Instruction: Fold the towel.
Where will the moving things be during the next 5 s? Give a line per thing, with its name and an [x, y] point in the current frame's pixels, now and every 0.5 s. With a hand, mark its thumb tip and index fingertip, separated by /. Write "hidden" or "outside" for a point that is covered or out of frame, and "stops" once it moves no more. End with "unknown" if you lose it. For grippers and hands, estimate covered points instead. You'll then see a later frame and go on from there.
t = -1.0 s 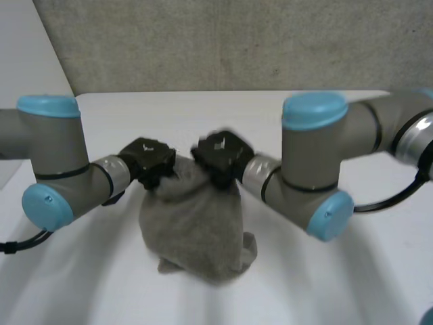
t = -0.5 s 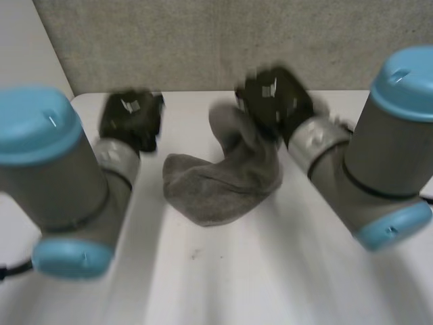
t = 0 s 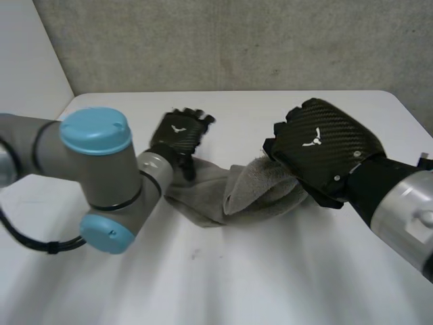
gray towel: [238, 190] [267, 194] [230, 190] [224, 240] [224, 240] [224, 240] [225, 239] [222, 187] [215, 133] [226, 150] [235, 174]
left robot hand: [191, 179]/[213, 121] [223, 186]/[241, 158] [169, 206]/[176, 169] [163, 251]/[194, 183] [155, 217]/[189, 187] [163, 214]/[197, 186] [159, 214]/[192, 183] [138, 132]/[163, 103] [117, 104]/[130, 82] [119, 162]/[127, 144] [112, 187]/[120, 170]
right robot hand: [303, 186]/[270, 155] [323, 166]/[295, 131] [304, 177]/[284, 150] [330, 214]/[290, 160] [328, 225]/[284, 174] [328, 236]/[285, 186] [324, 230]/[283, 188] [320, 142]/[295, 114] [321, 118]/[306, 98] [337, 184]/[319, 156] [365, 202]/[346, 173]

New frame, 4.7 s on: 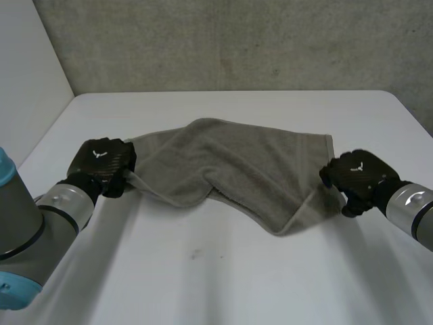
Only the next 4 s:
gray towel: [235, 171] [236, 176] [236, 181] [240, 198] [242, 205] [240, 200] [238, 201] [234, 202] [230, 203]
left robot hand: [124, 188]/[131, 171] [104, 187]/[112, 169] [84, 185]/[92, 167] [87, 200]/[96, 183] [113, 200]/[123, 175] [124, 187]/[139, 137] [126, 187]/[143, 125] [124, 191]/[140, 127] [123, 194]/[138, 129]
right robot hand: [346, 213]/[325, 180] [378, 194]/[360, 168] [410, 176]/[396, 156] [419, 186]/[400, 168] [384, 184]/[361, 156] [373, 184]/[351, 141] [335, 207]/[311, 162] [266, 226]/[241, 190] [197, 245]/[171, 219]

